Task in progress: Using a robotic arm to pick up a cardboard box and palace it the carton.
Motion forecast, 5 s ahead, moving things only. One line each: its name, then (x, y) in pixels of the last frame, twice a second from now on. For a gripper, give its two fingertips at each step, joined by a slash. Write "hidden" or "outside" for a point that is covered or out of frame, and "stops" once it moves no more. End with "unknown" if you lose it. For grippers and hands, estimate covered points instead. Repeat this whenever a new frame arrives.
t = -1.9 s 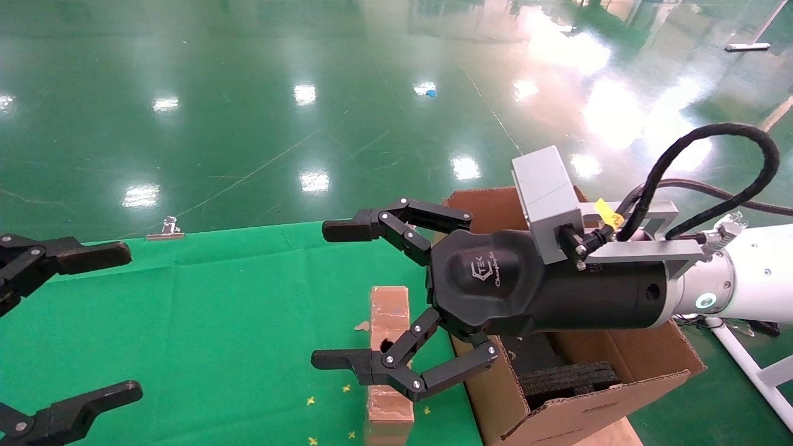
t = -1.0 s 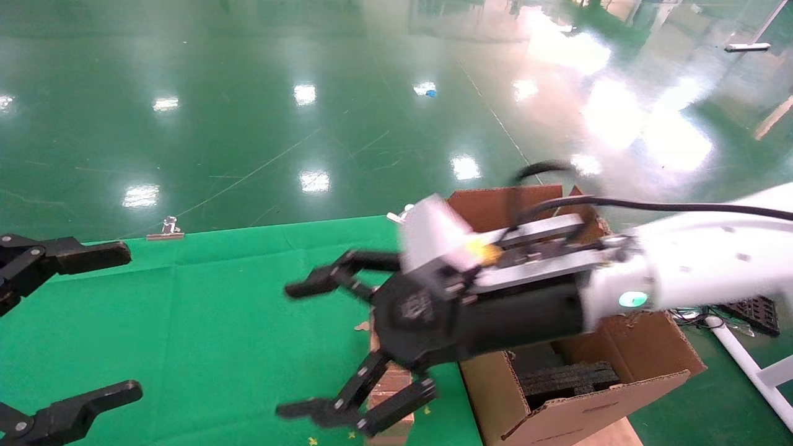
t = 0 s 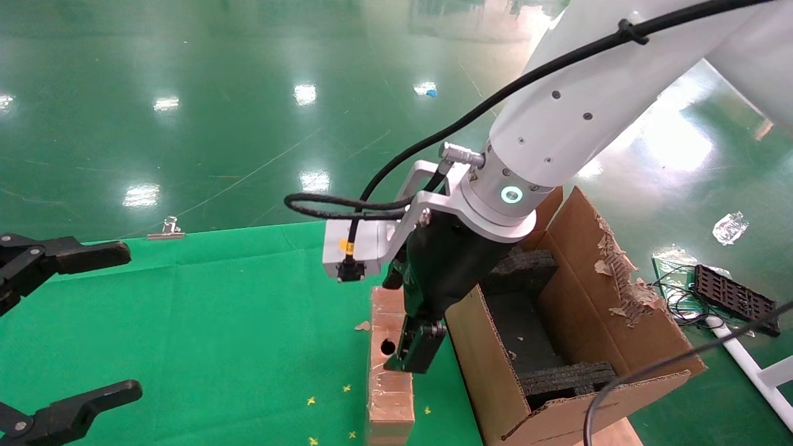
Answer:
small brown cardboard box: (389, 369) (389, 369) (389, 369) (390, 369) (391, 369) (397, 369) (398, 348) (405, 249) (512, 209) (584, 209) (604, 268)
robot's left gripper: outside/(28, 313) outside/(28, 313) outside/(28, 313) outside/(28, 313) outside/(28, 313) outside/(30, 314) (52, 426)/(46, 325) (66, 390)/(63, 347) (68, 372)/(68, 362) stops
robot's right gripper: (373, 381)/(371, 316) (394, 390)/(394, 327) (386, 374)/(413, 325) (363, 377)/(407, 349) (362, 393)/(406, 363) (375, 399)/(413, 371) (386, 370)/(405, 352) (422, 225)/(429, 218) (544, 158)/(552, 152) (588, 213)/(597, 209) (611, 260)/(620, 258)

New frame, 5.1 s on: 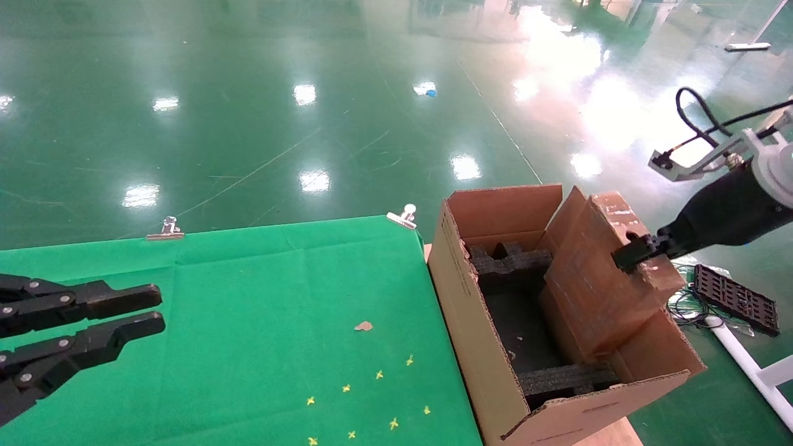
small brown cardboard box: (608, 280) (603, 296) (587, 314) (576, 321) (575, 321) (578, 320) (565, 332) stops
robot's left gripper: (68, 373)/(68, 361) (65, 395)/(61, 343) (49, 430)/(43, 323) outside/(29, 314) stops
robot's right gripper: (615, 268)/(624, 266) (617, 288)/(627, 287) (594, 320)/(602, 318) (576, 333)/(584, 332) (574, 332)/(584, 330) (571, 323)/(593, 320) (566, 286)/(601, 281) (556, 199)/(594, 191) (514, 178)/(547, 165) (421, 223)/(446, 201) (359, 261)/(377, 223)

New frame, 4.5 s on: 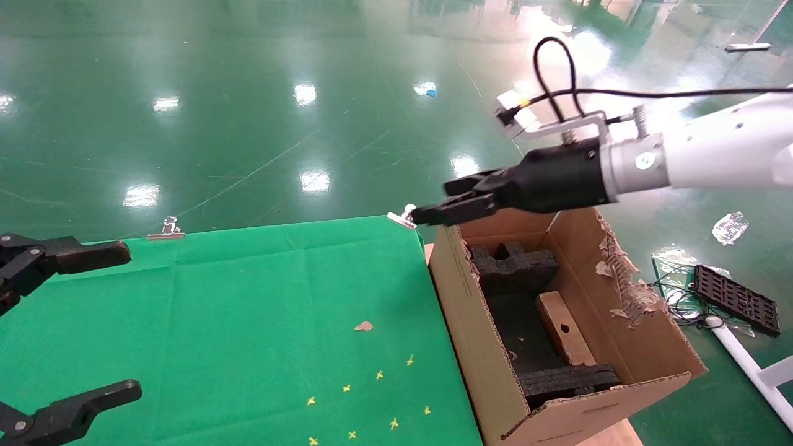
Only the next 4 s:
robot's right gripper: (421, 223)/(446, 201) (359, 261)/(377, 223) (330, 308)/(341, 240) (332, 372)/(334, 266) (332, 371)/(334, 265) (331, 365)/(334, 262) stops

